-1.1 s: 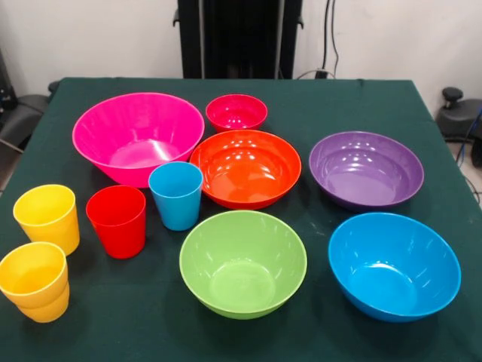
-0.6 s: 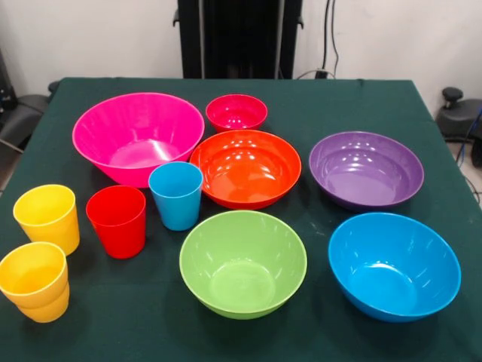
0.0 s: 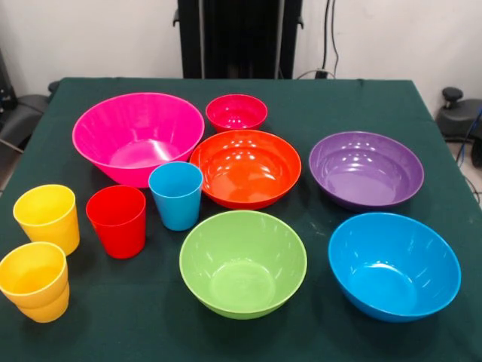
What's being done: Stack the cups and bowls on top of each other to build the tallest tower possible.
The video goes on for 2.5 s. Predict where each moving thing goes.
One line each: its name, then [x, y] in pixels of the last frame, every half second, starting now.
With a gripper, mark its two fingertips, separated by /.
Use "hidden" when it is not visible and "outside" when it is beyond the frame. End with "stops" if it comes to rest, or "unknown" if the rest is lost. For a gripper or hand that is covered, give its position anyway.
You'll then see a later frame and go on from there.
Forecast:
gripper: outside [382, 78]/[360, 79] [365, 106]/[346, 106] [339, 105]/[320, 104] [325, 101]/[305, 99] [306, 89]/[283, 86]

